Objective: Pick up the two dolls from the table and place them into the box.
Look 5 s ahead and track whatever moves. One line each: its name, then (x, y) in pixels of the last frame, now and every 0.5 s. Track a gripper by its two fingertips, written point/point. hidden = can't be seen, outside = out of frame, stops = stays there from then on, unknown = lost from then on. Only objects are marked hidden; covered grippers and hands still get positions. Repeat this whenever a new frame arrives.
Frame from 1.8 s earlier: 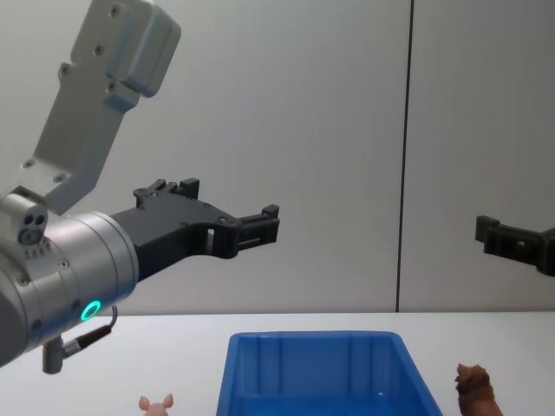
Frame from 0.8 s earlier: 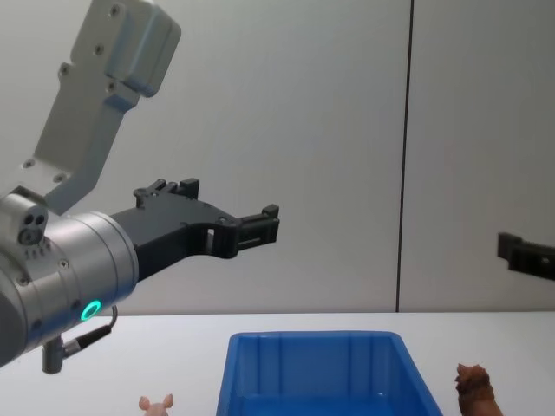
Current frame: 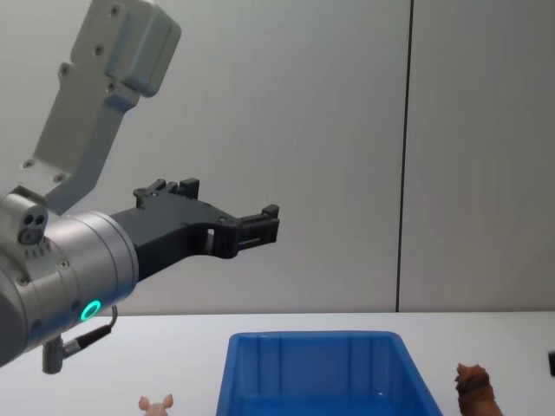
blue rounded toy: hidden hidden hidden hidden hidden hidden (526, 250) (461, 262) (388, 284) (343, 338) (299, 391)
right gripper: (552, 363)/(553, 345) outside outside outside outside outside (505, 250)/(526, 244) (443, 263)/(464, 256) (378, 279)/(401, 270) (361, 297)/(398, 280) (344, 315)/(396, 290)

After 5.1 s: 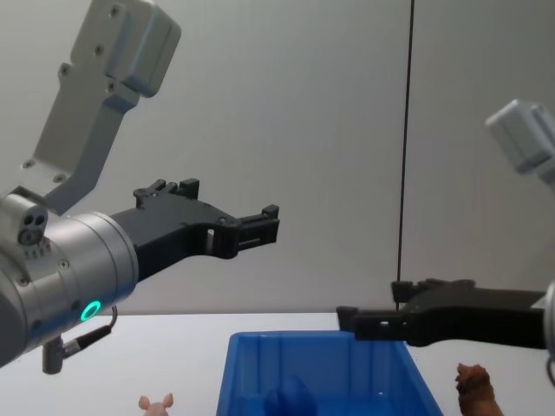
blue rounded toy: (290, 401) (290, 401) (290, 401) (290, 401) (290, 401) (290, 401) (290, 401) (290, 401) (287, 401) (282, 400) (278, 400)
brown toy lion: (479, 405) (479, 405) (479, 405) (479, 401) (479, 397) (480, 393) (441, 335) (394, 271) (368, 290) (357, 365) (350, 410)
right gripper: (341, 319)/(395, 292) (413, 325)/(469, 303) (456, 354)/(515, 335) (454, 363)/(501, 347) (453, 373)/(486, 359) (451, 382)/(472, 371) (412, 318)/(433, 309) (365, 249)/(386, 242) (334, 240)/(365, 231) (313, 270)/(359, 257) (323, 288)/(378, 272)

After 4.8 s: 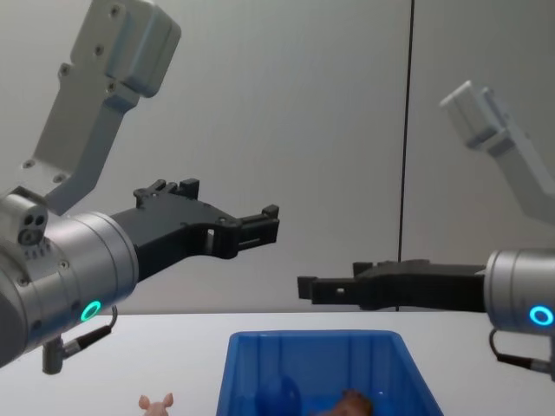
pink toy pig: (155, 414) (155, 414) (155, 414) (155, 414) (155, 414) (155, 414) (155, 414) (155, 414) (158, 414) (160, 414) (147, 384)
left gripper: (272, 218)/(192, 190) (266, 224)/(185, 195) (260, 229)/(178, 201) (253, 235)/(171, 206) (212, 299)/(123, 274) (189, 366)/(99, 343) (185, 409)/(95, 398) (190, 414)/(102, 414) (181, 414)/(119, 414) (169, 414)/(137, 414) (161, 407)/(127, 398)
right gripper: (301, 288)/(356, 272) (356, 288)/(411, 272) (411, 288)/(466, 272) (466, 288)/(520, 271) (472, 289)/(526, 272) stops

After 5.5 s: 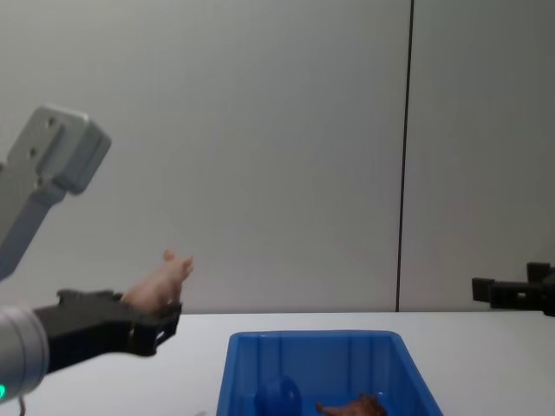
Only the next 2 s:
brown toy lion: (355, 411) (355, 411) (357, 411) (368, 414) (368, 414)
pink toy pig: (159, 289) (226, 279) (286, 365) (290, 409) (290, 409)
left gripper: (174, 313)/(140, 302) (243, 288)/(209, 276) (313, 312)/(266, 291) (336, 309)/(266, 279) (303, 270)/(229, 238)

